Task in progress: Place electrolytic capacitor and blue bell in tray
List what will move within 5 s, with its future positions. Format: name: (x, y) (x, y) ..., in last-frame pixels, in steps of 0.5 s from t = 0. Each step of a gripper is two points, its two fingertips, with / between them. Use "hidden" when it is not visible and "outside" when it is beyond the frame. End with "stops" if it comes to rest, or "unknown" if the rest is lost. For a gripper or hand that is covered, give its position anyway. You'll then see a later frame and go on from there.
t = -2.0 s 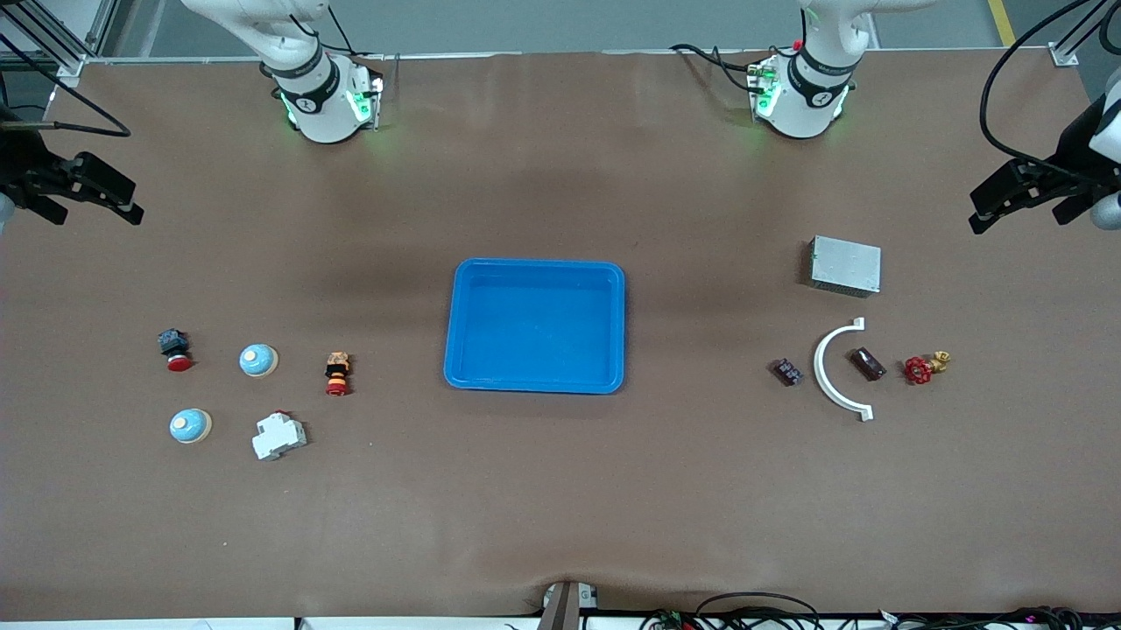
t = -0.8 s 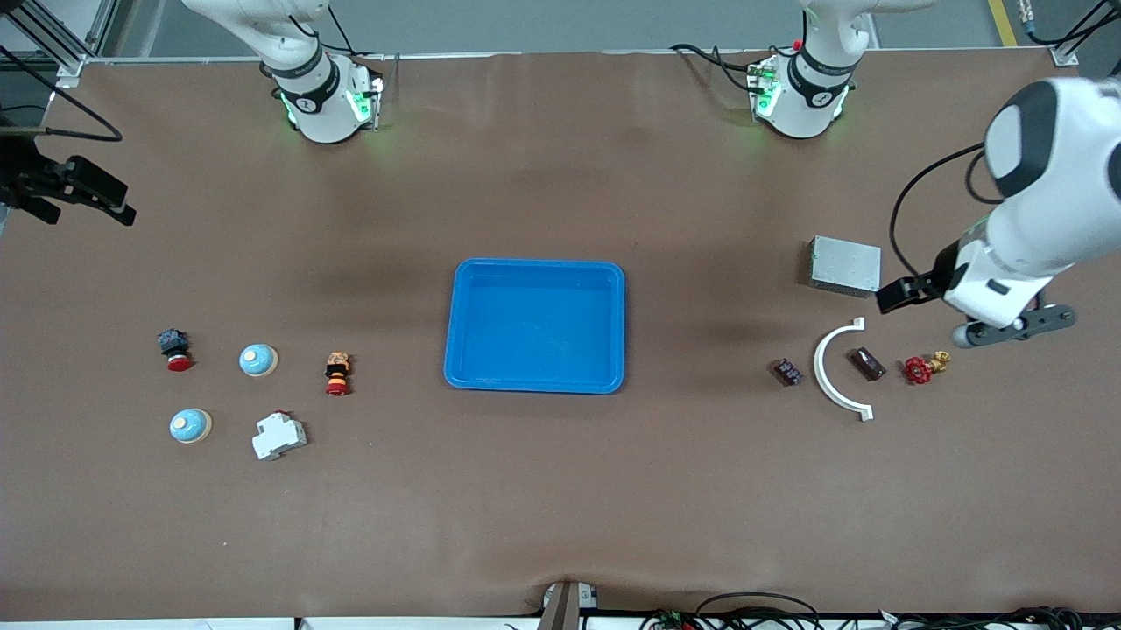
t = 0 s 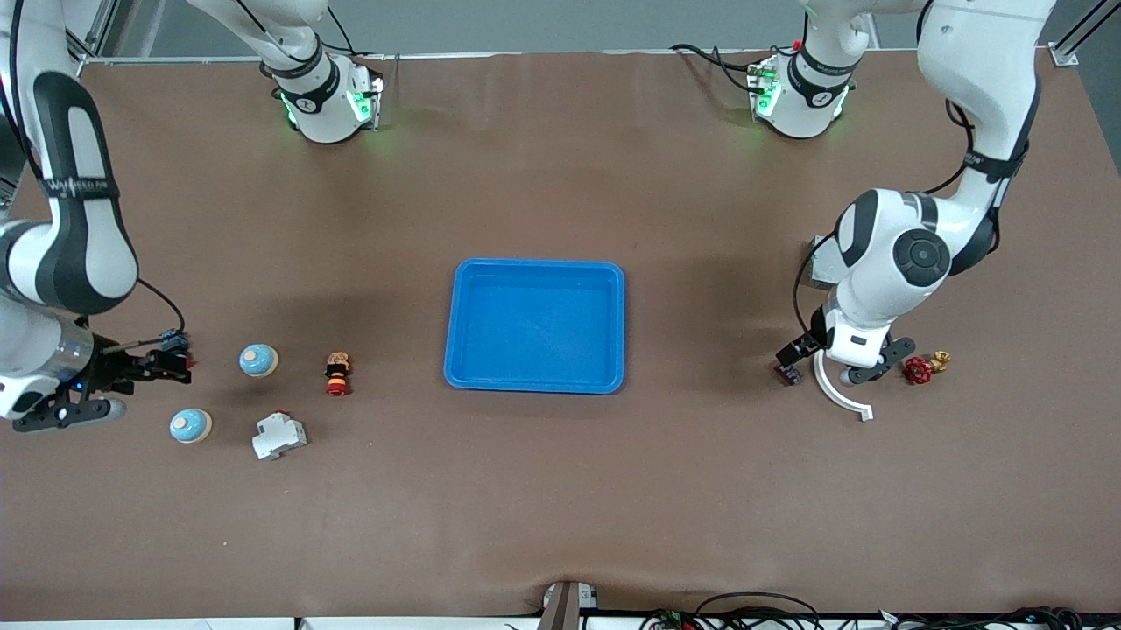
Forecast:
blue bell: (257, 359) (257, 359) (257, 359) (257, 359) (258, 359) (265, 360) (279, 337) (367, 296) (445, 283) (488, 297) (500, 301)
small black electrolytic capacitor: (786, 371) (787, 371) (789, 371) (735, 356) (681, 340) (605, 324) (583, 316) stops
robot's left gripper: (786, 362)/(823, 340) (774, 380)/(800, 358) (783, 380)/(793, 370) (759, 371)/(769, 359) (670, 351)/(679, 338) (589, 328)/(596, 314) (576, 317)/(583, 304) (583, 335)/(599, 299) (676, 366)/(693, 318) (791, 378)/(815, 332) (849, 373)/(879, 334)
robot's right gripper: (133, 388)/(186, 378) (171, 392)/(217, 385) (213, 369)/(256, 368) (226, 358)/(268, 359) (230, 358)/(272, 359) (250, 361)/(278, 361) (260, 340)/(290, 342) (343, 285)/(374, 294) (442, 276)/(469, 288) (473, 292)/(498, 304) (491, 293)/(515, 306)

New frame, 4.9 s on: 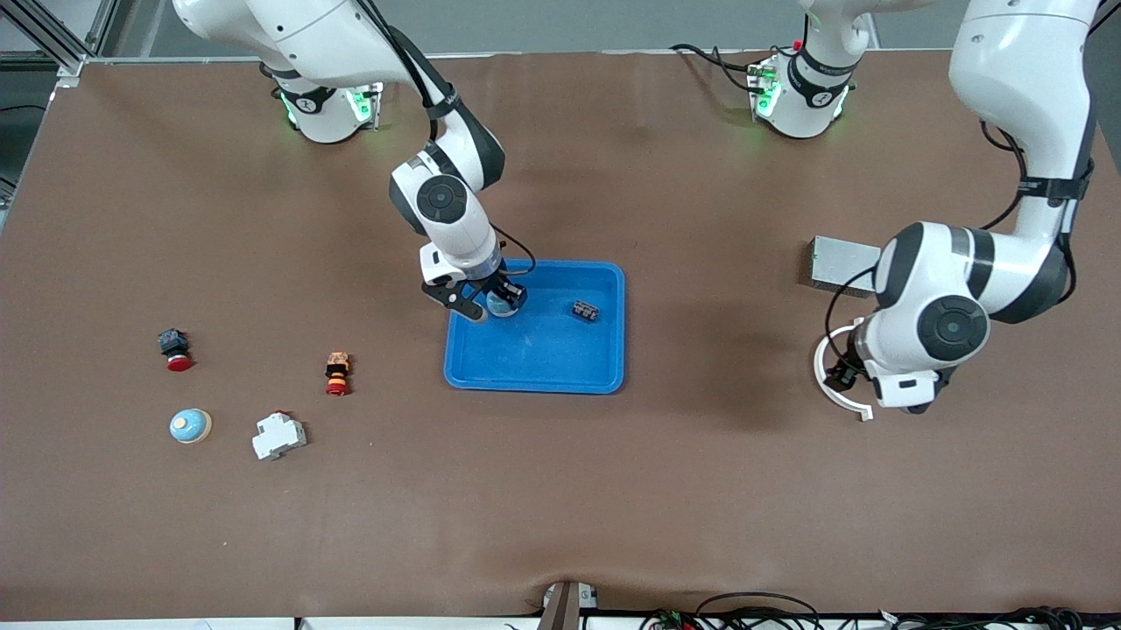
dark brown electrolytic capacitor: hidden (867, 364) (867, 364) (867, 364) (868, 366) (871, 369) (873, 372) (829, 376) (761, 381) (692, 385) (642, 390)
robot's left gripper: (833, 373)/(862, 331) (866, 380)/(895, 343) (865, 382)/(893, 347) (862, 382)/(890, 348) (854, 386)/(881, 353) (862, 380)/(872, 367) (878, 383)/(888, 370) (842, 387)/(852, 373) (770, 394)/(779, 378) (692, 396)/(699, 380) (640, 402)/(647, 386)
robot's right gripper: (490, 292)/(514, 305) (488, 296)/(512, 309) (477, 292)/(513, 313) (418, 316)/(465, 334) (259, 400)/(312, 395) (193, 429)/(242, 414) (159, 453)/(207, 431) (156, 445)/(201, 423) stops

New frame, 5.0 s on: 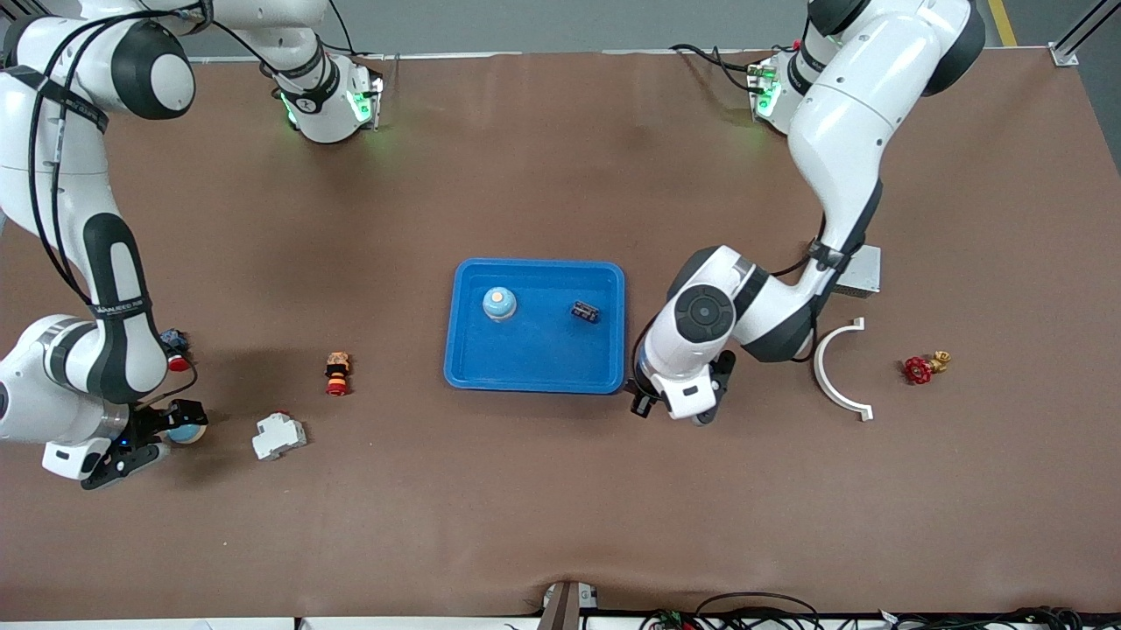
blue bell: (186, 425) (186, 420) (201, 377) (310, 355) (406, 342) (448, 349) (484, 353) (491, 350) stops
dark brown electrolytic capacitor: (641, 390) (606, 374) (585, 355) stops
robot's left gripper: (640, 402)/(646, 386) (606, 385)/(612, 370) (584, 363)/(590, 349) (585, 366)/(592, 349) (625, 402)/(645, 358) (740, 397)/(780, 356) (842, 367)/(902, 342) (927, 338)/(996, 317) (970, 310)/(1043, 292) (966, 274)/(1040, 263) (953, 214)/(1027, 207)
robot's right gripper: (160, 441)/(202, 421) (170, 432)/(199, 418) (183, 387)/(216, 379) (279, 366)/(313, 367) (398, 340)/(428, 348) (454, 343)/(481, 355) (466, 350)/(492, 363) (475, 348)/(501, 360) stops

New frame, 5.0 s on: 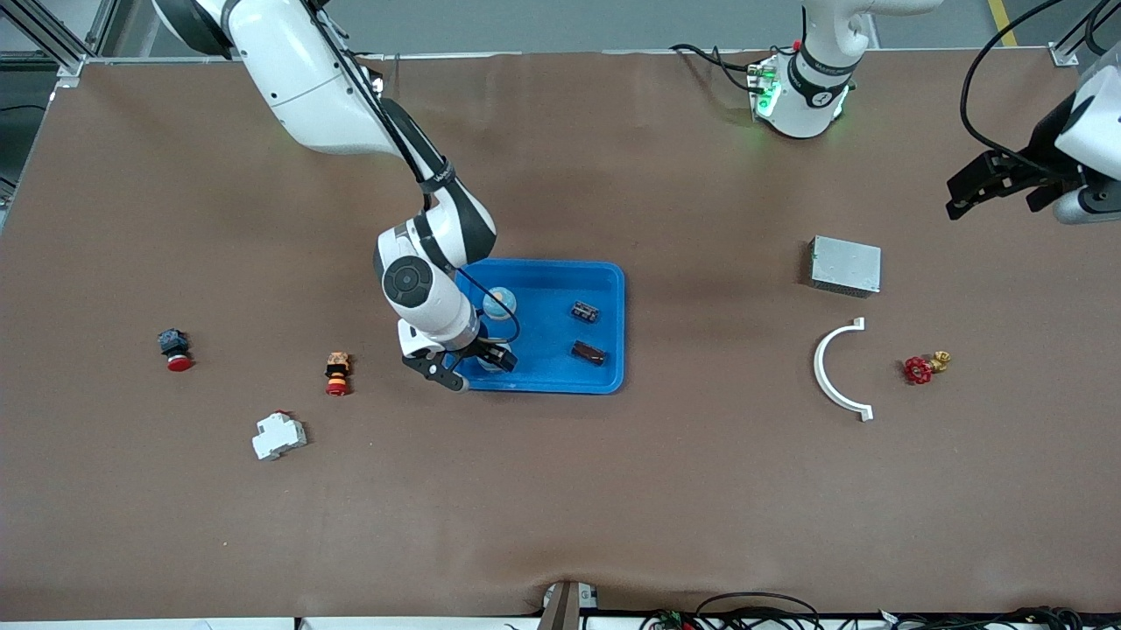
robot's right gripper: (471, 348)/(506, 366) (461, 337)/(501, 357) (393, 333)/(440, 351) (238, 356)/(297, 361) (140, 343)/(201, 348) (96, 286)/(166, 289) (62, 268)/(132, 271) (43, 252)/(114, 256) stops

